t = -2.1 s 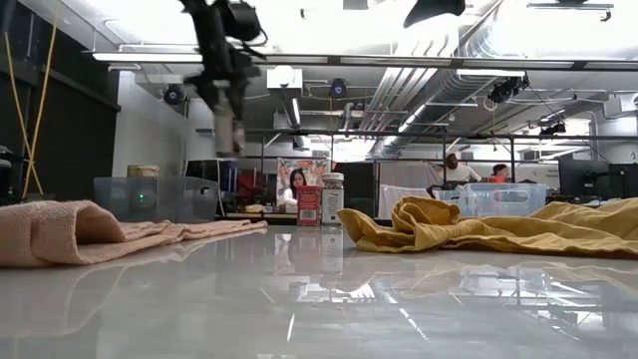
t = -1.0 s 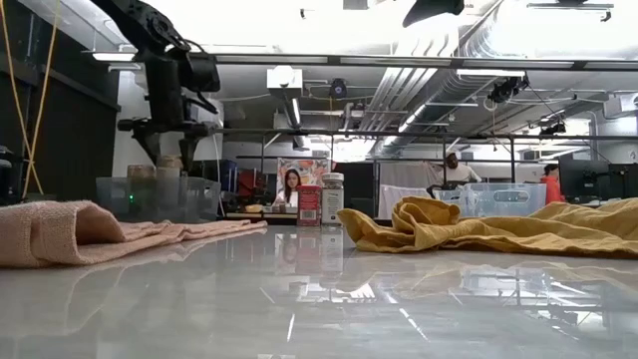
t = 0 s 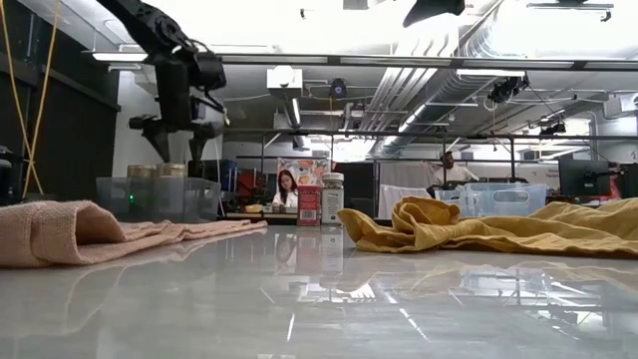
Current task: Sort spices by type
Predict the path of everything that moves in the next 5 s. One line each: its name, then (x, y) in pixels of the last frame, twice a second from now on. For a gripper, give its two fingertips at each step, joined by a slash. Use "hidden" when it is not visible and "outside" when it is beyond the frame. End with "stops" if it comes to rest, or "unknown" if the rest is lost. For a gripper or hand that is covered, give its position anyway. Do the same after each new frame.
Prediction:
robot's left gripper: (170, 163)/(196, 166) (183, 141)/(199, 140) (179, 167)/(179, 167) (176, 167)/(176, 167) (177, 166)/(177, 166) (209, 133)/(209, 133) outside outside outside outside outside
robot's right gripper: (392, 0)/(403, 27) (392, 3)/(403, 28) (390, 14)/(403, 35) (389, 15)/(403, 36) (389, 15)/(403, 36) (387, 13)/(401, 35) outside/(408, 10) outside outside outside outside

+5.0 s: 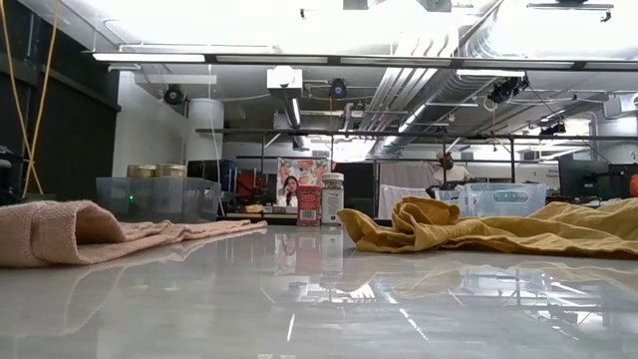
gold-lidded spice jar: hidden hidden hidden hidden hidden (87, 79) (130, 113) (173, 147) (199, 174) (200, 188) (201, 192)
robot's left gripper: outside outside outside (4, 72)/outside outside (188, 21)/(194, 2) (191, 114)/(209, 115) (186, 150)/(206, 147) (181, 164)/(202, 163) (184, 172)/(211, 172) (201, 154)/(227, 151)
robot's right gripper: outside outside outside outside outside outside outside/(457, 15) (425, 16)/(446, 36) (427, 24)/(443, 42) stops

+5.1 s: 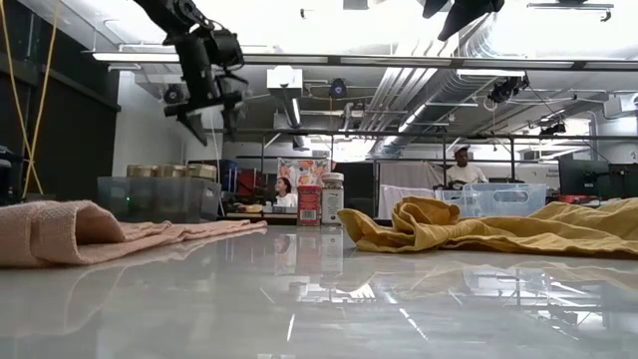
white-lidded bagel seasoning jar: (332, 199) (332, 199) (332, 199) (332, 199) (332, 199) (332, 199) (338, 199) (325, 195) (283, 188) (242, 183) (201, 178)
robot's left gripper: (207, 145)/(234, 141) (266, 97)/(284, 81) (308, 105)/(331, 87) (329, 144)/(344, 140) (339, 166)/(339, 166) (335, 169)/(335, 169) (340, 175)/(340, 175) (321, 174)/(321, 174) (276, 145)/(276, 145) (209, 99)/(209, 99) (198, 49)/(198, 49)
robot's right gripper: (425, 22)/(441, 41) (404, 5)/(421, 29) outside/(398, 9) outside/(401, 11) outside/(401, 11) outside/(401, 11) outside/(401, 12) outside/(400, 10) outside outside outside

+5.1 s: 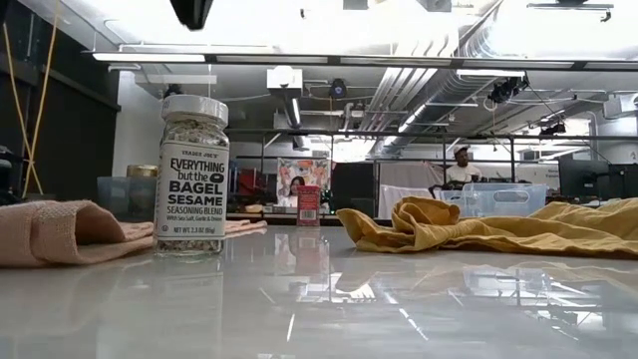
robot's left gripper: (195, 32)/(192, 30) outside (198, 97)/(218, 66) (190, 135)/(209, 114) (191, 171)/(210, 156) (202, 164)/(211, 156) outside outside outside outside outside

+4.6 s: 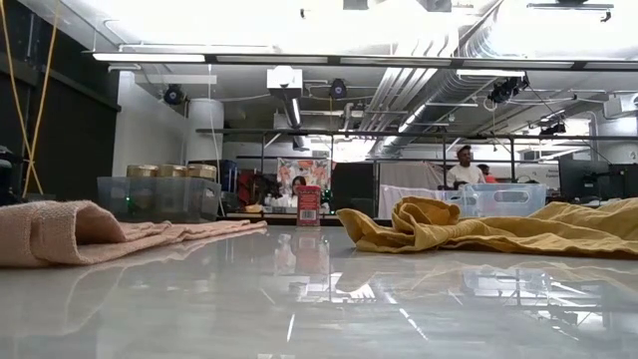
white-lidded bagel seasoning jar: hidden hidden hidden hidden hidden hidden (465, 163) (357, 173) (357, 173) (357, 173) (307, 173)
robot's right gripper: outside outside outside outside outside outside (407, 84)/(407, 84) (294, 103)/(294, 103) (471, 95)/(471, 95) (418, 186)/(418, 186) (344, 177)/(344, 177)

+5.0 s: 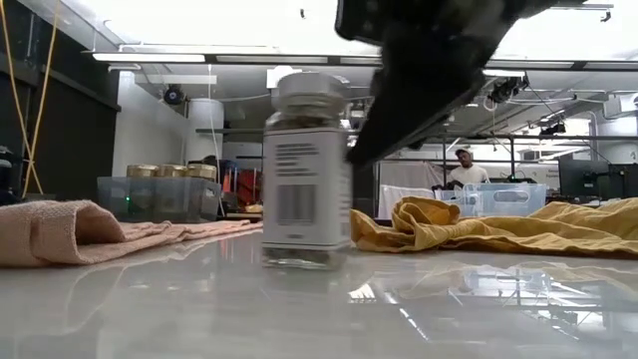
white-lidded bagel seasoning jar: (307, 173) (244, 173) (205, 174) (205, 174) (205, 174) (205, 155) (205, 118) hidden hidden hidden hidden
robot's left gripper: outside outside (246, 22)/(245, 3) (238, 70)/(253, 4) (221, 150)/(236, 112) (216, 178)/(216, 163) (209, 71)/(202, 45) outside outside outside outside
robot's right gripper: (344, 177)/(344, 177) (257, 161)/(257, 161) (396, 80)/(396, 80) (557, 89)/(557, 89) (558, 99)/(558, 99) (552, 95)/(552, 95) (548, 93)/(548, 93) (542, 94)/(542, 94) (523, 102)/(523, 102) stops

